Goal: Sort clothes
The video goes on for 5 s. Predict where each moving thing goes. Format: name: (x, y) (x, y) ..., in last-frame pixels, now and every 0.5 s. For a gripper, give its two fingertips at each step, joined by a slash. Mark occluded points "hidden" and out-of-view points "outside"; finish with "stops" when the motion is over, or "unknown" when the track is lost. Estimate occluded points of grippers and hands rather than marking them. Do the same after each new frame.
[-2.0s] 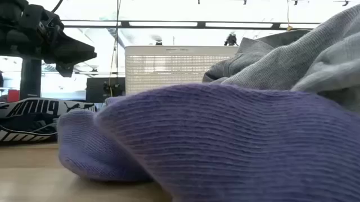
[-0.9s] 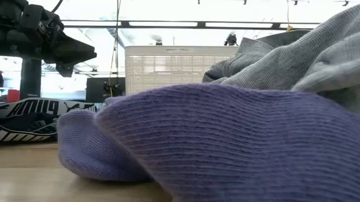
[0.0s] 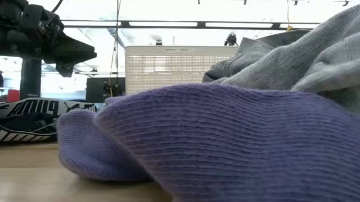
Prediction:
robot's right gripper: (287, 103)/(281, 104) (287, 103)/(281, 104) (287, 103)/(281, 104) (287, 103)/(281, 104) (287, 103)/(281, 104) (287, 103)/(281, 104) (287, 103)/(281, 104) (287, 103)/(281, 104) (277, 82)/(272, 85) (270, 60)/(266, 67) (276, 37)/(272, 45)

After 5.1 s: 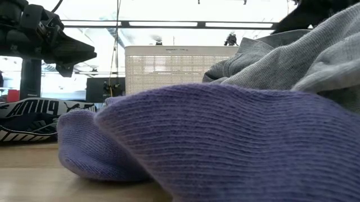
teal garment: hidden hidden hidden hidden hidden hidden (261, 40) (239, 26) (232, 23) (225, 20) (213, 19)
gray shirt: (262, 66) (262, 66) (262, 66) (262, 66) (262, 67) (261, 67) (253, 67) (228, 68) (217, 66) (206, 64) (197, 63)
robot's right gripper: (277, 29)/(272, 37) (286, 43)/(279, 50) (287, 79)/(281, 85) (287, 98)/(282, 102) (284, 119)/(282, 117) (283, 68)/(283, 68) outside outside outside outside outside

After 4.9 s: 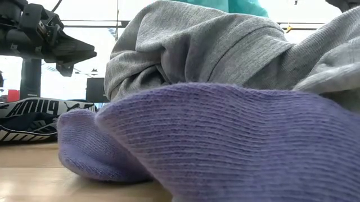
teal garment: (219, 17) (201, 24) hidden hidden hidden hidden hidden hidden hidden hidden hidden
gray shirt: (197, 63) (197, 63) (197, 63) (197, 63) (197, 63) (197, 63) (197, 63) (197, 63) (197, 63) (197, 64) (175, 59)
robot's right gripper: outside outside (200, 53)/(200, 53) (183, 107)/(187, 108) (182, 95)/(189, 99) (192, 32)/(197, 38) outside/(199, 4) (184, 6)/(185, 23) (187, 32)/(188, 49) (184, 62)/(186, 73) (166, 12)/(166, 13)

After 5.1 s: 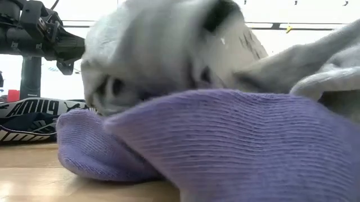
gray shirt: (170, 57) (145, 49) (151, 57) (160, 52) (154, 77) (150, 98) stops
purple sock: (247, 147) (190, 116) (190, 121) stops
purple sock: (115, 145) (132, 146) stops
gray sock: (315, 76) (325, 125) stops
robot's left gripper: (96, 50)/(94, 45) (97, 49)/(94, 44) (97, 50)/(94, 44) (97, 50)/(94, 44) (97, 50)/(94, 44) (97, 50)/(94, 44) (97, 50)/(94, 44) (96, 50)/(94, 44) (98, 46)/(97, 41) (76, 63)/(79, 59) (50, 85)/(56, 82)
robot's right gripper: outside outside outside outside outside outside (188, 46)/(188, 46) (221, 66)/(221, 66) (254, 65)/(254, 65) (255, 69)/(255, 69) (265, 63)/(265, 63)

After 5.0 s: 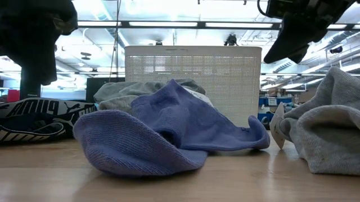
dark Puma underwear: (40, 120) (40, 120) (40, 121) (44, 103) (69, 65) (114, 25) (174, 18) hidden hidden hidden hidden
robot's left gripper: (50, 85)/(56, 82) (54, 91)/(60, 89) (41, 114)/(48, 115) (37, 73)/(37, 73) outside outside outside (182, 26)/(183, 25) (170, 81)/(174, 80) outside (123, 1)/outside
robot's right gripper: (265, 63)/(265, 63) (264, 62)/(264, 62) (263, 61)/(263, 61) (263, 60)/(263, 60) (262, 60)/(262, 60) (260, 57)/(260, 57) (260, 56)/(260, 57) (259, 57)/(259, 57) (259, 57)/(259, 57) (251, 47)/(251, 47) (258, 44)/(258, 46)

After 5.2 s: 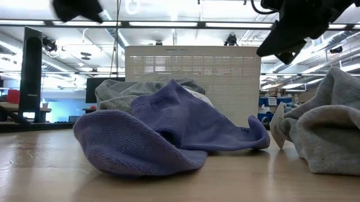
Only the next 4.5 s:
dark striped sock: hidden hidden hidden hidden (79, 35) (152, 21) (178, 35) hidden hidden hidden
robot's left gripper: (103, 23)/(103, 12) outside outside outside outside outside (182, 29)/(183, 28) (165, 32)/(169, 29) outside outside
robot's right gripper: (258, 55)/(258, 56) (257, 60)/(256, 61) (257, 59)/(256, 60) (257, 59)/(256, 60) (252, 60)/(252, 61) (242, 64)/(242, 65) (242, 64)/(242, 65) (242, 64)/(242, 65) (240, 60)/(240, 61) (230, 30)/(228, 40)

